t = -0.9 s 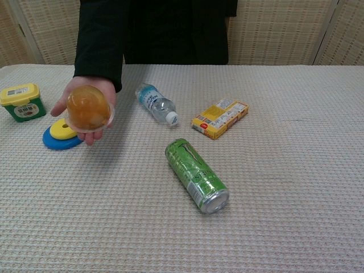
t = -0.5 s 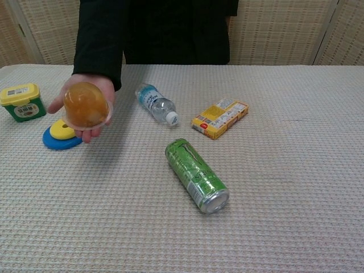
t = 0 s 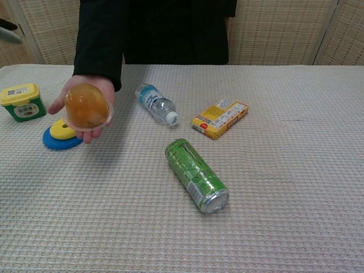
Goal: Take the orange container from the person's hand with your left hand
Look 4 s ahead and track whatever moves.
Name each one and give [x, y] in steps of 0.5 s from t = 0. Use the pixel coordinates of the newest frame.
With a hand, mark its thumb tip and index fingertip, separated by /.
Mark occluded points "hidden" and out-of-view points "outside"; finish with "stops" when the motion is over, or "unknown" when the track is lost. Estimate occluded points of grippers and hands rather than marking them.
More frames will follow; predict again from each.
orange jelly cup: [88, 107] [89, 105] [90, 103] [90, 104] [88, 99] [69, 109] [49, 145] [44, 175] [45, 177]
left robot hand: [0, 100]/[22, 42] [72, 116]/[115, 63] [92, 117]/[122, 81] [92, 117]/[110, 98] [92, 112]/[108, 93] [70, 123]/[92, 101] [48, 160]/[72, 139] [44, 189]/[66, 168] [18, 170]/[48, 139]
human hand on the right: [50, 113]/[80, 138] [52, 110]/[81, 135] [51, 110]/[83, 133] [52, 110]/[82, 133] [49, 108]/[83, 130] [52, 107]/[88, 127] [53, 106]/[89, 124] [54, 106]/[89, 123] [52, 105]/[87, 121]

